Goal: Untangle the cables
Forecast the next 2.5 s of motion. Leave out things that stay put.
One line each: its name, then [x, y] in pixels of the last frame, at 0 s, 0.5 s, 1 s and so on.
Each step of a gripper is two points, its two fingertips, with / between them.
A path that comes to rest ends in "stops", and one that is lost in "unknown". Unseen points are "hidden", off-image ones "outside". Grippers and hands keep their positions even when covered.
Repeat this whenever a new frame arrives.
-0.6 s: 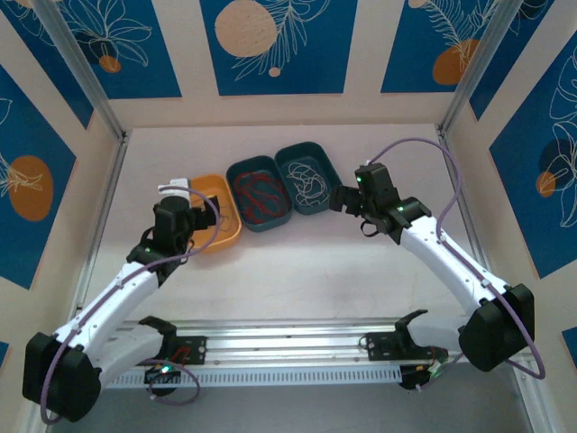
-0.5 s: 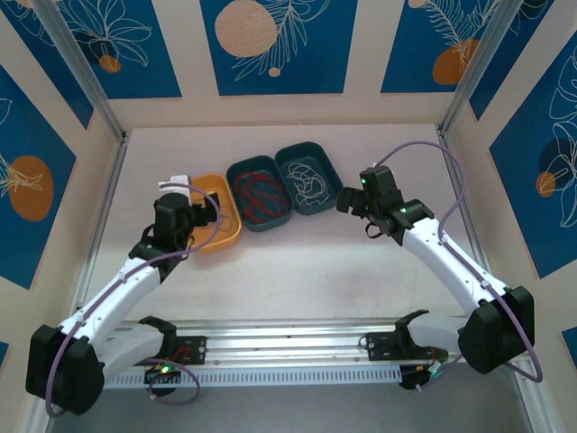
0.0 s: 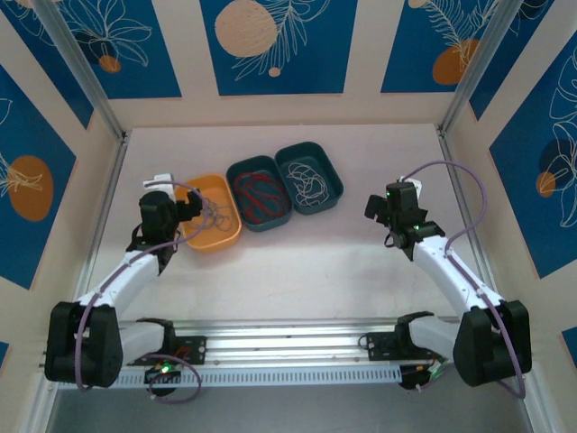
robot's left gripper: [158, 196]/[190, 191] [166, 207]/[197, 207] [171, 209]/[202, 211] [176, 202]/[205, 205] stops
robot's right gripper: [379, 204]/[411, 212] [385, 203]/[418, 210] [382, 200]/[414, 205] [375, 200]/[405, 203] [364, 206]/[393, 205] [360, 204]/[387, 200]

